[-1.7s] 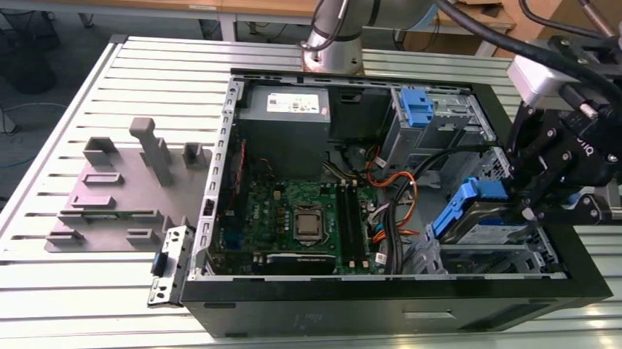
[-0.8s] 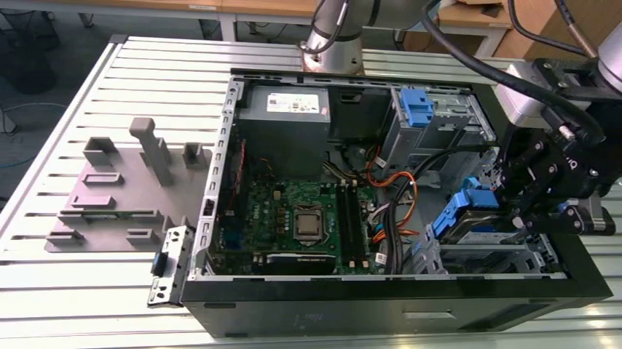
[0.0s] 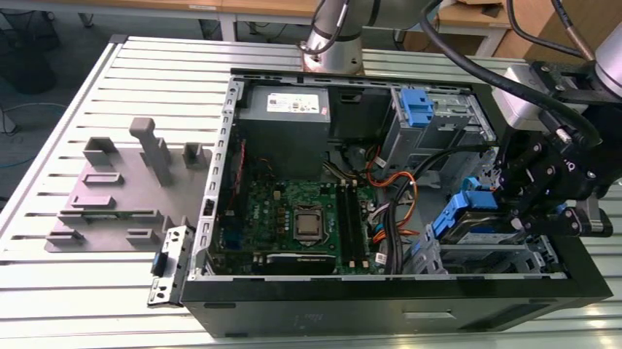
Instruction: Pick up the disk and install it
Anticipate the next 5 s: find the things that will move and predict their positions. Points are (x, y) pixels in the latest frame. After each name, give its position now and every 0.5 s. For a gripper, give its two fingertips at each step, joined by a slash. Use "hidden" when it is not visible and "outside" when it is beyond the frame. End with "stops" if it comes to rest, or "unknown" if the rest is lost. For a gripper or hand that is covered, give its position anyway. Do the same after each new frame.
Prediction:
hard disk in blue caddy: (480, 226) (474, 234) (468, 242) (463, 248) stops
gripper: (497, 207)/(505, 227) (496, 207)/(505, 227) (496, 204)/(506, 230) (493, 206)/(503, 231) (488, 209)/(498, 234) (482, 211)/(492, 236) (481, 210)/(490, 235) (481, 210)/(490, 235) (481, 210)/(491, 235) (483, 208)/(492, 233) (487, 203)/(497, 229)

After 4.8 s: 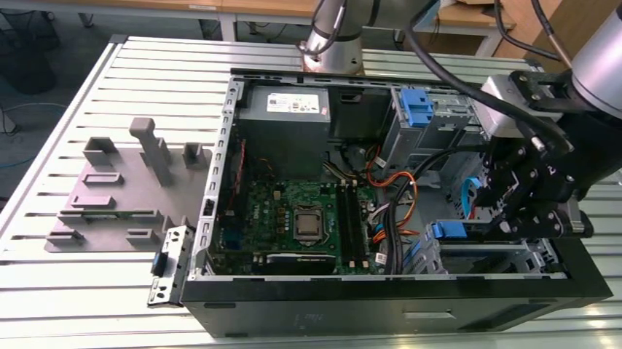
gripper: (485, 206)/(495, 231) (491, 199)/(501, 225) (494, 196)/(504, 221) (493, 193)/(503, 219) (492, 191)/(502, 216) (490, 187)/(500, 212) (486, 180)/(496, 204) (485, 176)/(495, 199) (488, 177)/(498, 200) (484, 181)/(494, 204) (482, 185)/(491, 208)

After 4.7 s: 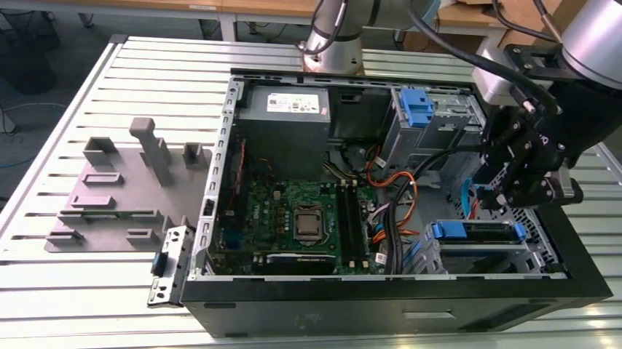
gripper: (483, 183)/(492, 206) (482, 185)/(491, 208) (482, 186)/(491, 209) (482, 186)/(491, 209) (483, 192)/(488, 204) (485, 196)/(487, 200) (485, 196)/(487, 201) (487, 201)/(489, 206) (490, 208)/(492, 212) (491, 211)/(493, 215) (491, 214)/(493, 218)

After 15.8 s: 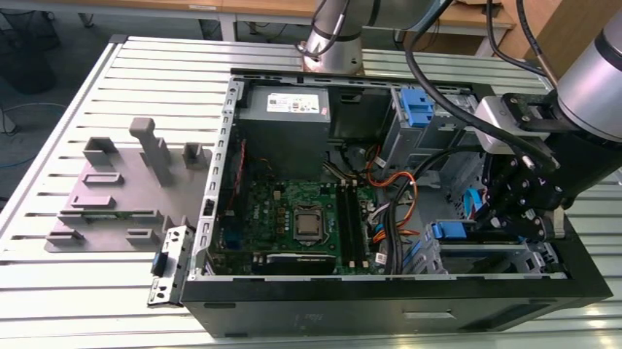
gripper: (485, 222)/(487, 227) (485, 222)/(487, 227) (484, 219)/(488, 230) (487, 217)/(491, 227) (491, 213)/(495, 223) (493, 210)/(497, 220) (492, 207)/(496, 217) stops

